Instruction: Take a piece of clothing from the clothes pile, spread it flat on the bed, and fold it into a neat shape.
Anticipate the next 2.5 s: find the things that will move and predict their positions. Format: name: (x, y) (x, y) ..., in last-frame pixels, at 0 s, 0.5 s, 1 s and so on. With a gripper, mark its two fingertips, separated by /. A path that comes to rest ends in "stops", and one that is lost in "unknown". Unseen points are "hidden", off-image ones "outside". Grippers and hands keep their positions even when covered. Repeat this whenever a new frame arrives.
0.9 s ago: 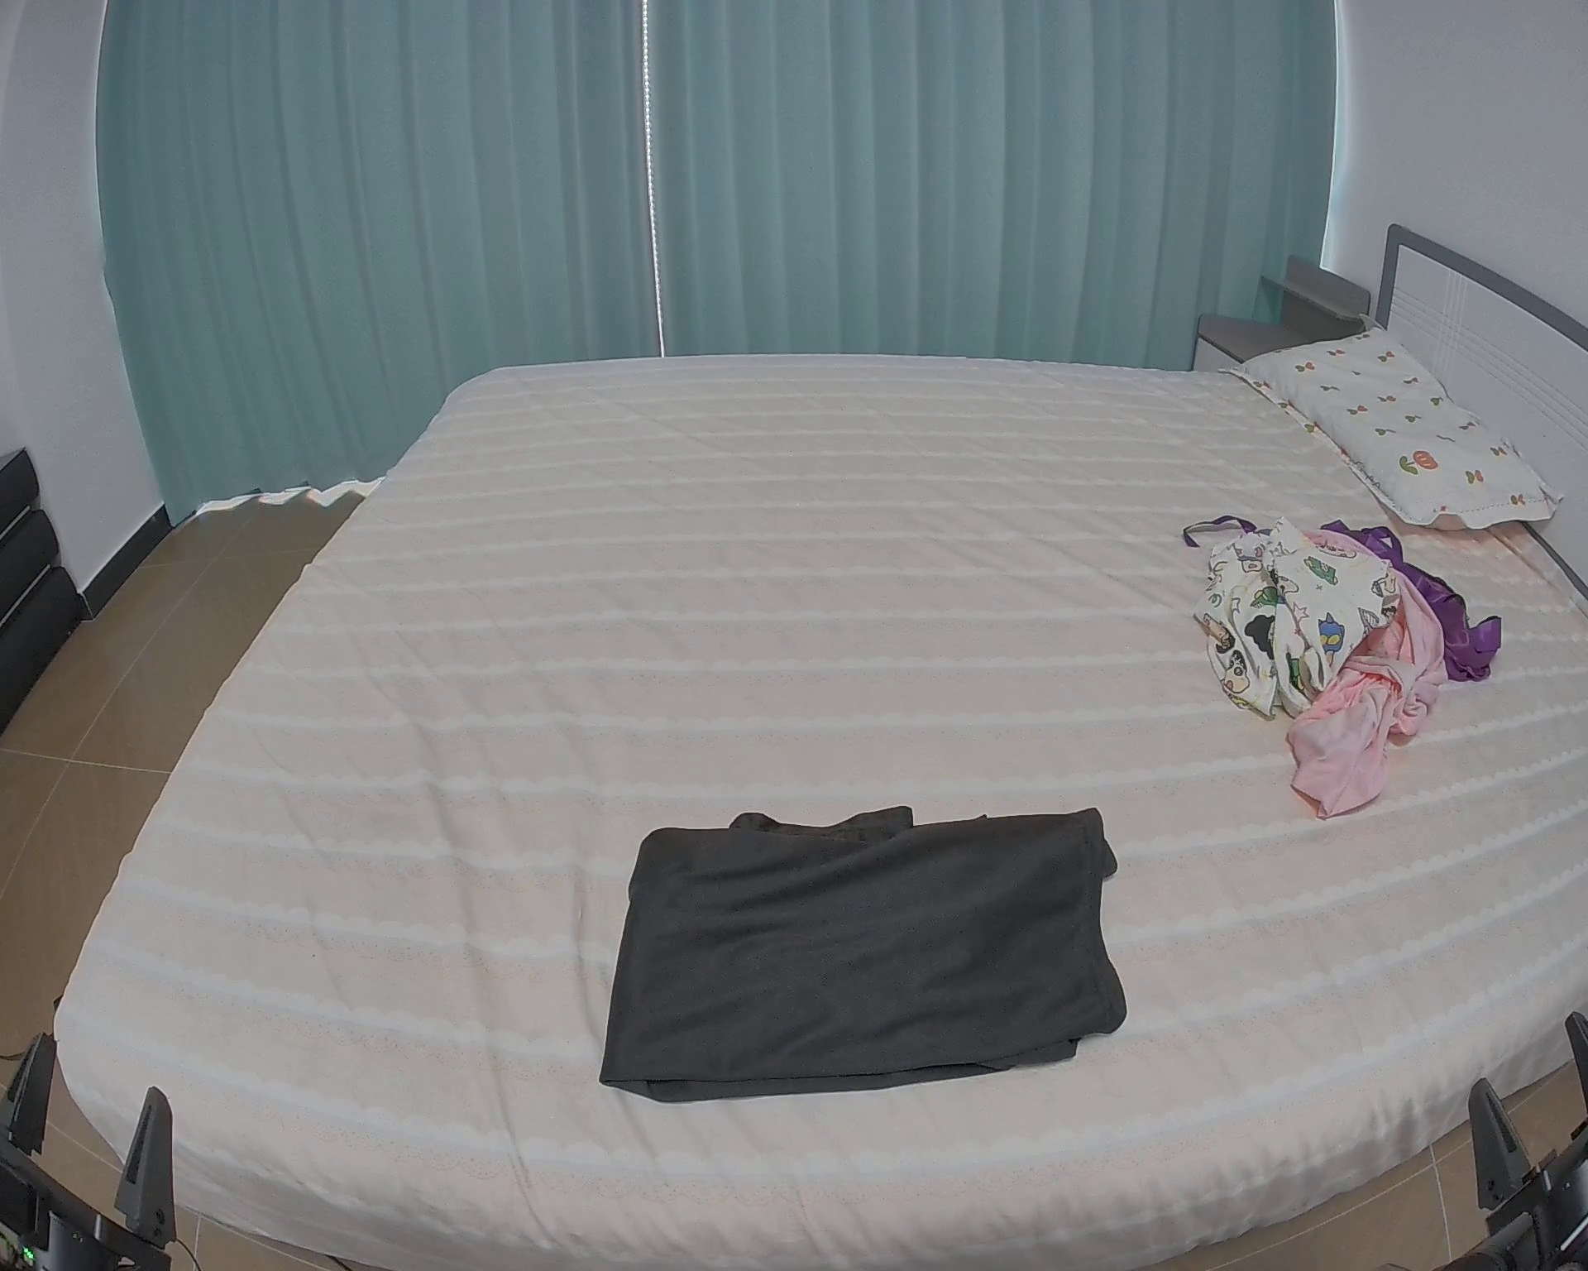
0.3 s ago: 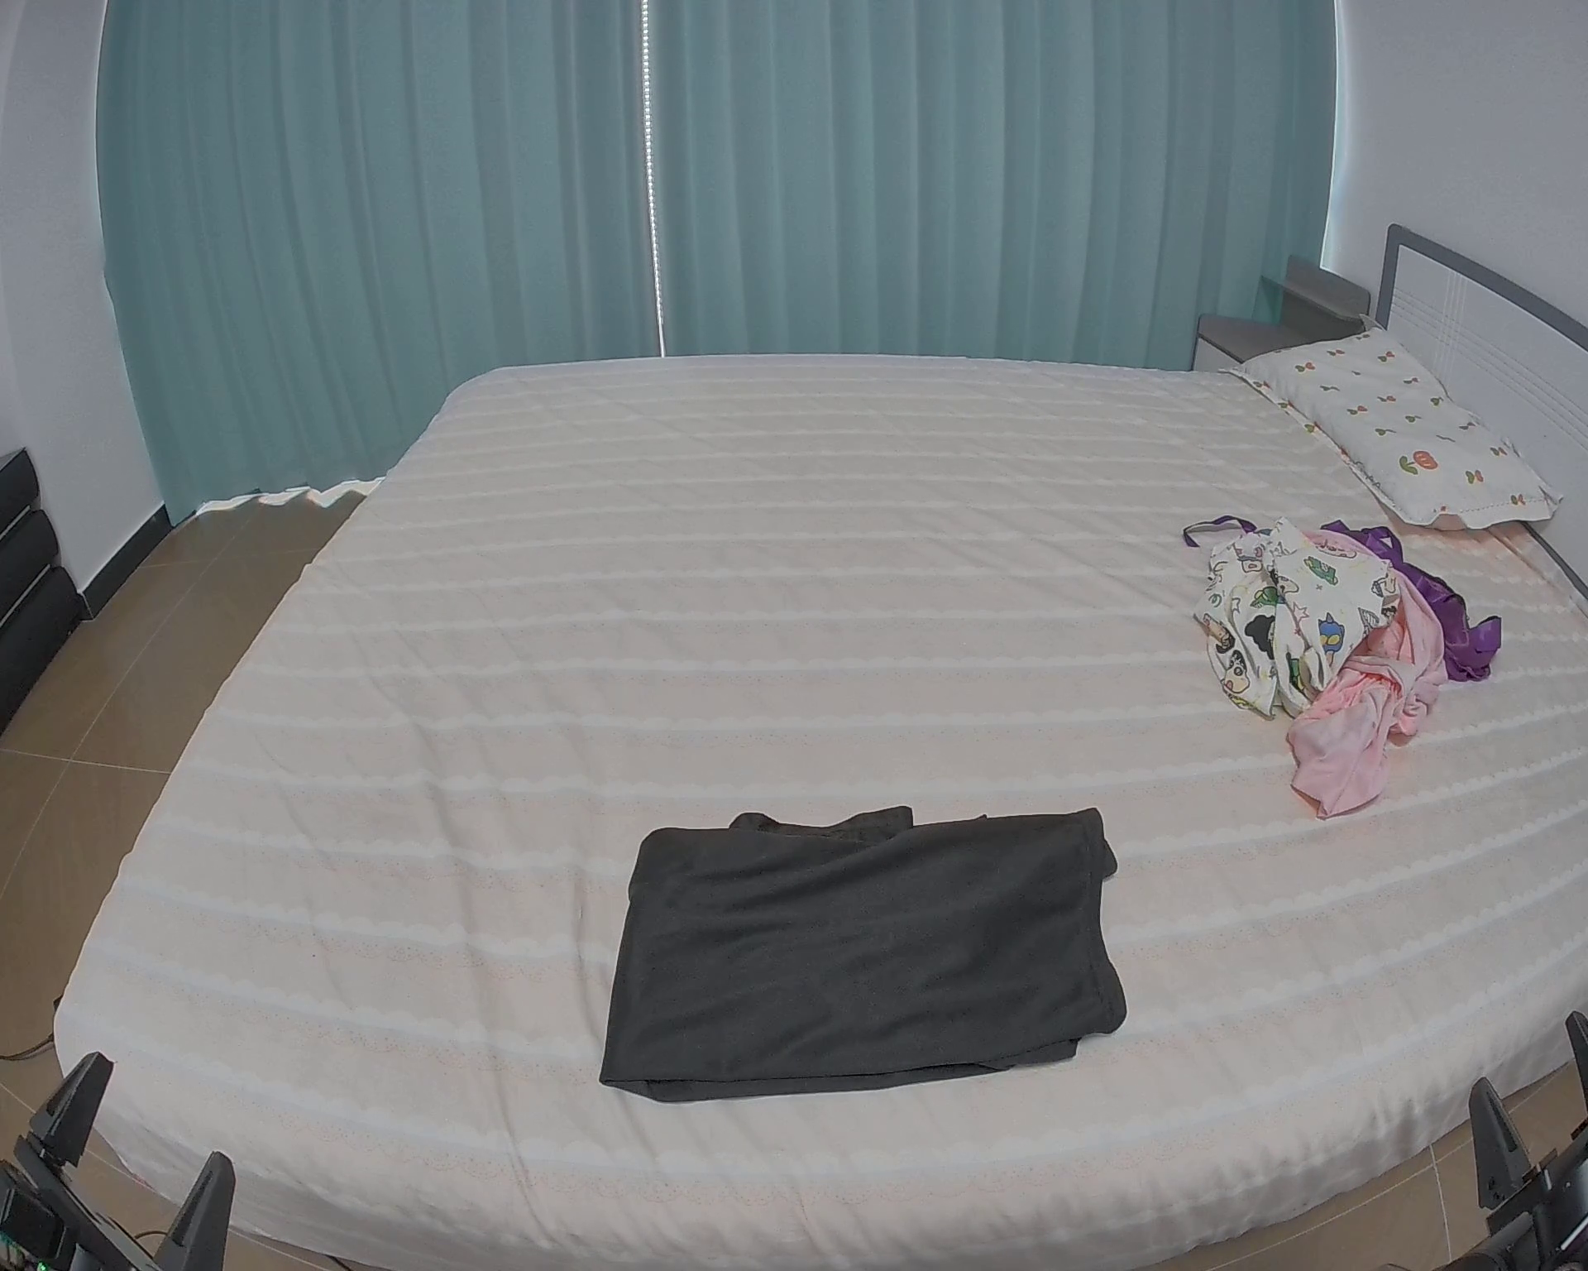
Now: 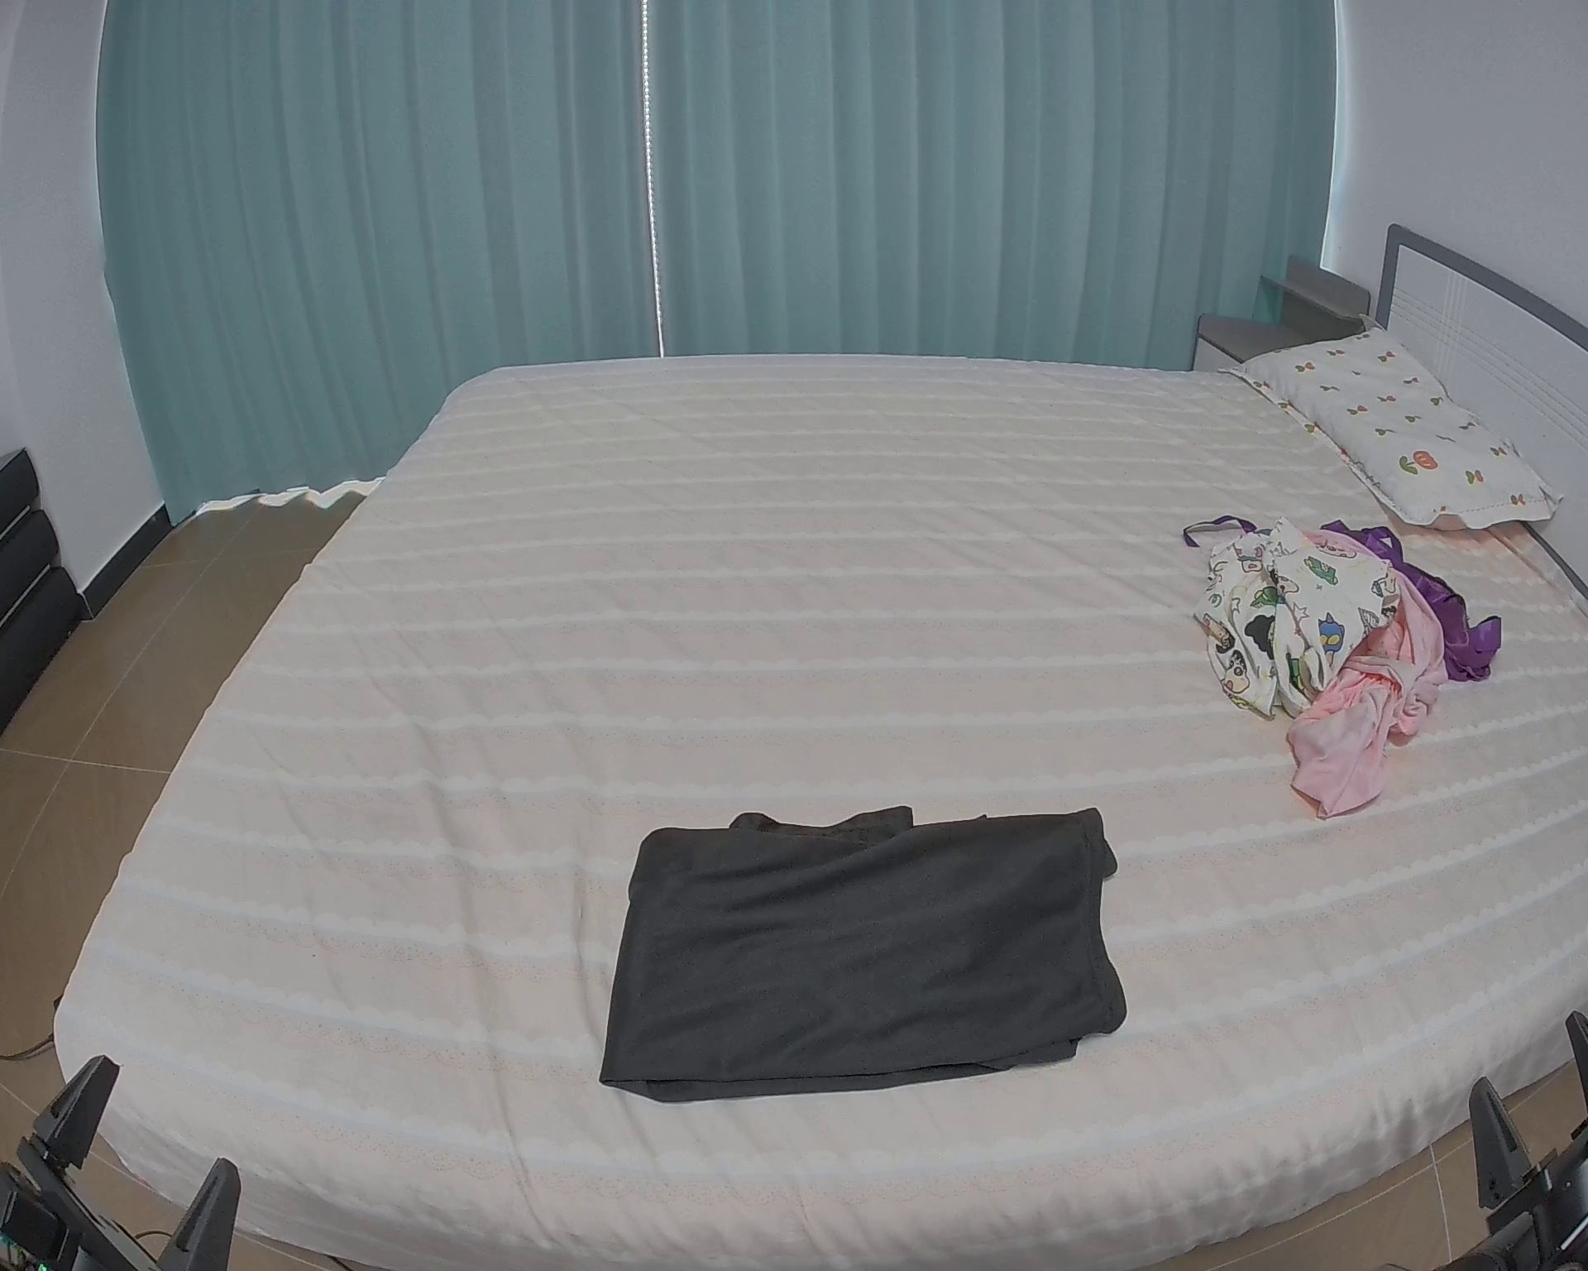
robot's left gripper: (111, 1062)/(226, 1162) (99, 1058)/(205, 1139) (146, 1084)/(271, 1217) (112, 1060)/(239, 1174) (101, 1055)/(228, 1160) unknown

